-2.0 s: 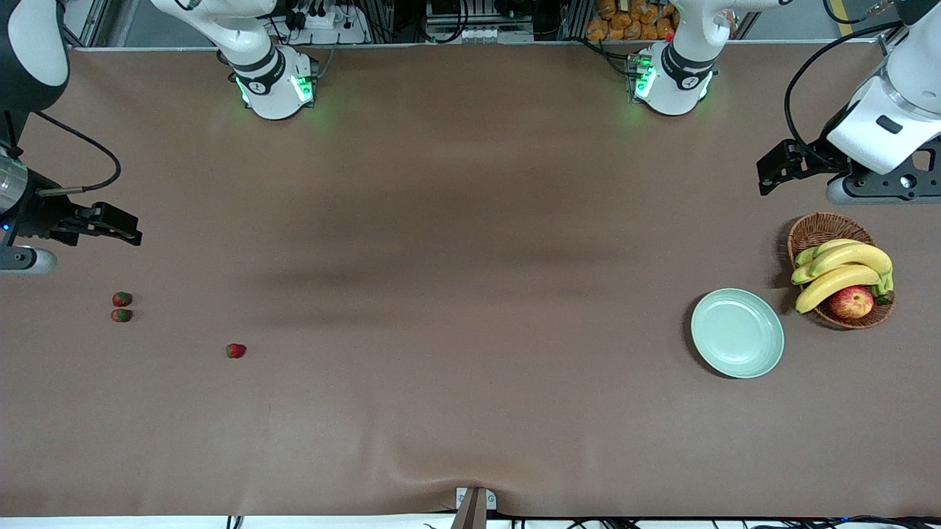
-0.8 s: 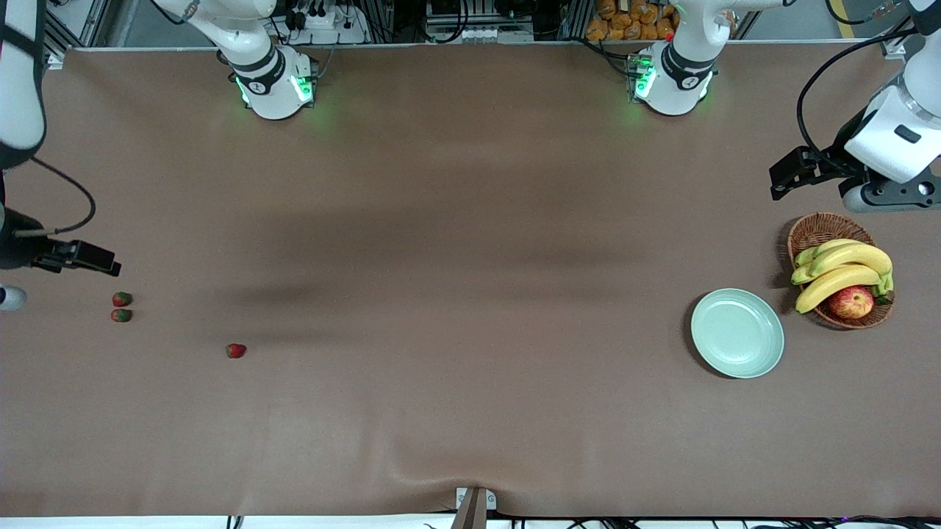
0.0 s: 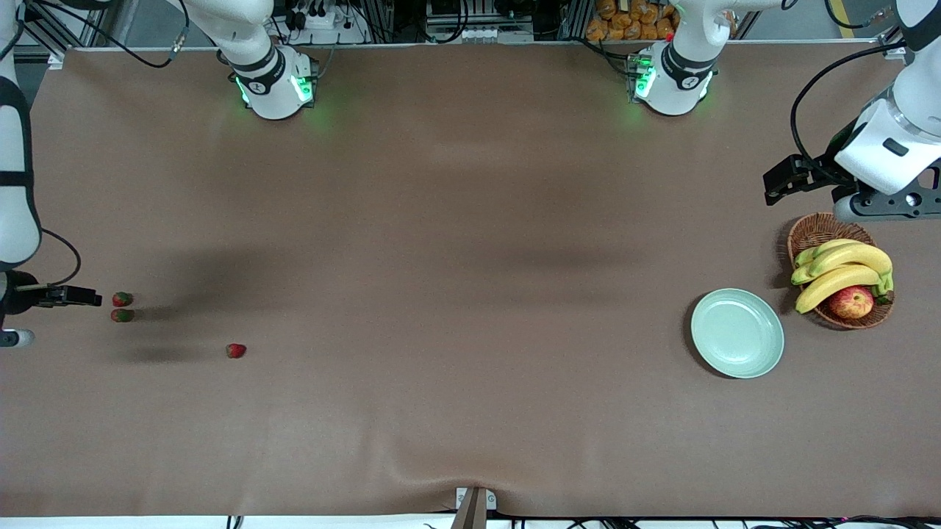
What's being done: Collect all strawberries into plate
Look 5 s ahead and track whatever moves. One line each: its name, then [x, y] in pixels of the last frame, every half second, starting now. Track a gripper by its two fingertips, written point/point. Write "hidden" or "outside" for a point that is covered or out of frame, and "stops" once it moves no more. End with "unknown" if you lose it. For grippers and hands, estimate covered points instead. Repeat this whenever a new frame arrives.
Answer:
robot's left gripper: [769, 201]/[831, 198] [777, 196]/[839, 193] [752, 197]/[814, 197] [744, 196]/[806, 197] [747, 199]/[809, 200] [751, 200]/[813, 201] [748, 202]/[811, 203] [741, 211]/[802, 213] [742, 211]/[803, 213] [739, 205]/[801, 207] [746, 177]/[810, 179]
robot's right gripper: [52, 302]/[97, 301] [67, 309]/[107, 299] [93, 306]/[127, 294] [105, 301]/[129, 292] [114, 301]/[127, 296] [106, 289]/[119, 284] [149, 261]/[163, 260] [250, 241]/[264, 245] [381, 236]/[394, 244] [462, 250]/[473, 260] [508, 264]/[515, 274]

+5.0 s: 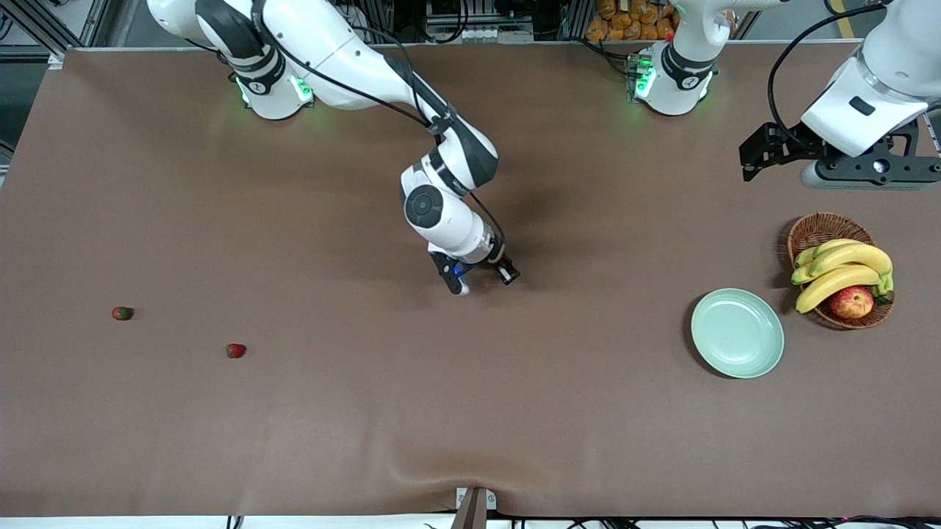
robot's left gripper: [747, 177]/[811, 179] [741, 189]/[803, 191] [724, 224]/[783, 226] [645, 272]/[694, 272] [544, 300]/[585, 291] [503, 295]/[538, 278] [506, 300]/[538, 280] [509, 293]/[536, 276] [513, 291]/[533, 279] [526, 294]/[537, 287] [653, 347]/[661, 335]
robot's right gripper: [509, 264]/[516, 274] [514, 259]/[527, 278] [497, 249]/[519, 279] [451, 245]/[477, 281] [368, 246]/[403, 278] [264, 256]/[305, 277] [141, 282]/[191, 289] [56, 319]/[109, 313] [83, 345]/[129, 332] [85, 330]/[127, 317] [101, 320]/[138, 307]

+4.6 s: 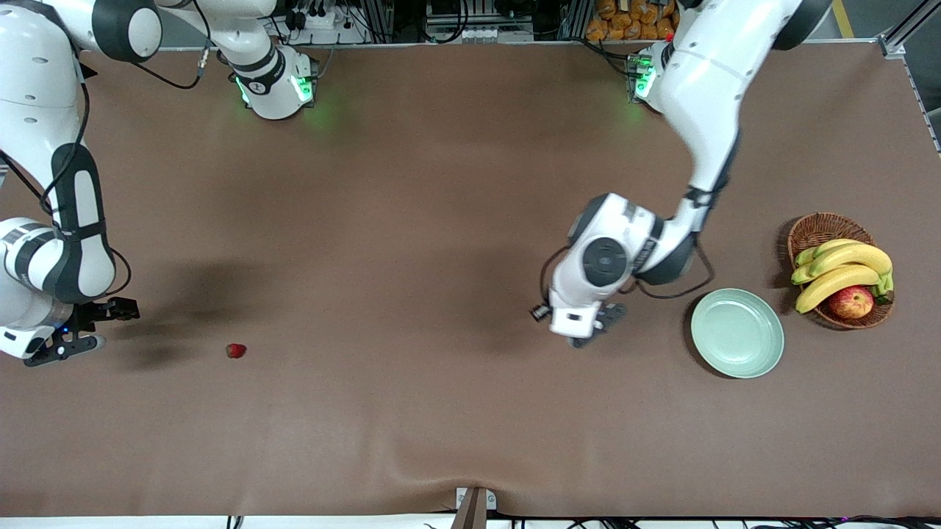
robot's left gripper: [542, 308]/[553, 300] [695, 354]/[701, 341] [734, 354]/[739, 341] [750, 345]/[755, 334] [757, 350]/[765, 331] [764, 367]/[780, 330] [744, 370]/[762, 334] [725, 362]/[747, 327] [705, 349]/[730, 317] [669, 338]/[698, 309] [620, 328]/[653, 303]
robot's right gripper: [92, 327]/[133, 314] [102, 319]/[137, 306] [111, 314]/[133, 306] [122, 314]/[135, 309] [140, 311]/[153, 307] [217, 294]/[230, 294] [322, 281]/[336, 285] [421, 273]/[433, 280] [473, 272]/[483, 279] [486, 270]/[500, 282] [446, 266]/[473, 294]

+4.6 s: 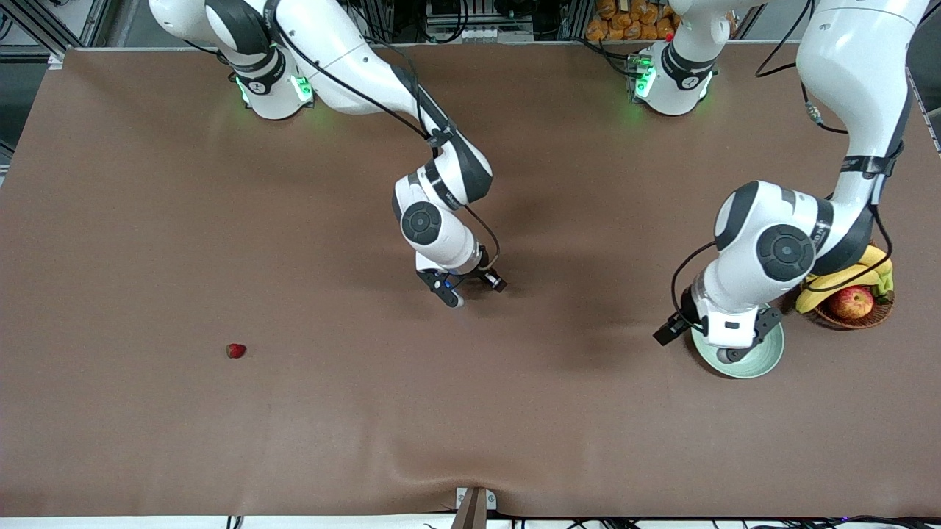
robot's left gripper: [660, 336]/[689, 308] [595, 323]/[630, 301] [490, 284]/[528, 275] [476, 278]/[514, 277] [470, 274]/[506, 274] [475, 276]/[502, 276] [482, 277]/[495, 277] [527, 319]/[539, 314] [705, 355]/[712, 343] [731, 337]/[737, 325] [723, 348]/[741, 315]
robot's right gripper: [481, 267]/[500, 284] [422, 270]/[451, 299] [321, 294]/[355, 317] [219, 331]/[260, 337] [193, 365]/[234, 364] [212, 356]/[244, 355] [231, 348]/[245, 347] [241, 342]/[254, 342] [323, 324]/[335, 329] [430, 292]/[442, 300] [490, 269]/[501, 278]

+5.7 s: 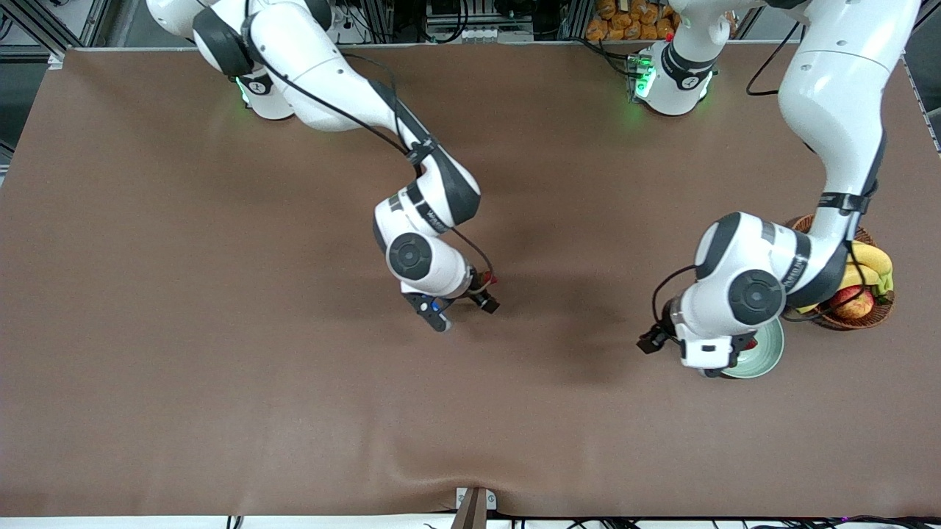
robot's left gripper: [644, 339]/[672, 309] [548, 314]/[574, 284] [489, 292]/[506, 258] [491, 297]/[498, 261] [488, 297]/[494, 261] [487, 296]/[494, 261] [488, 286]/[491, 274] [510, 311]/[512, 299] [675, 364]/[673, 349] [726, 348]/[725, 334] [730, 349]/[732, 318]
robot's right gripper: [463, 275]/[490, 301] [394, 311]/[422, 340] [290, 335]/[326, 354] [164, 299]/[210, 308] [102, 238]/[155, 243] [99, 238]/[159, 241] [82, 233]/[139, 238] [37, 226]/[97, 230] [34, 208]/[94, 212] [25, 207]/[85, 212] [18, 206]/[80, 212]

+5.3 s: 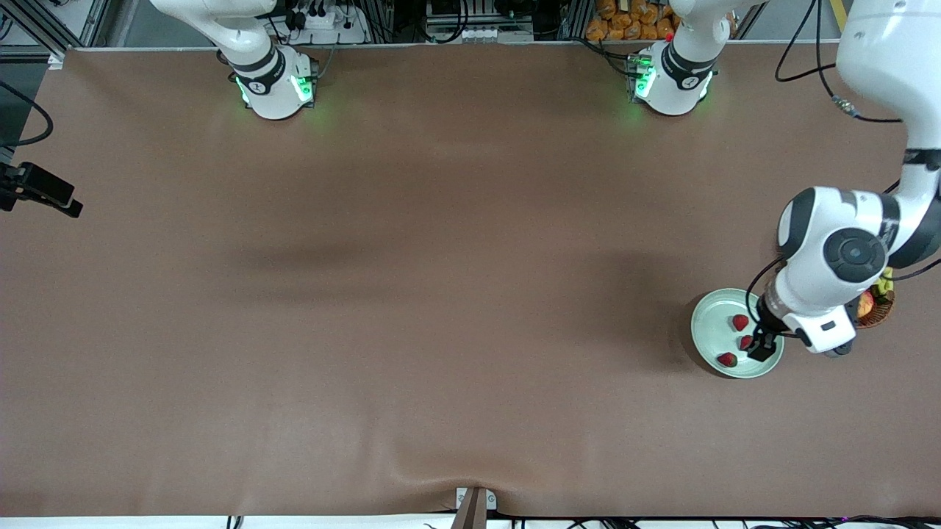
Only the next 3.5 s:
robot's left gripper: [750, 350]/[759, 310] [781, 312]/[806, 274] [796, 252]/[840, 224] [791, 205]/[848, 196] [790, 180]/[851, 182] [785, 186]/[847, 189] stops

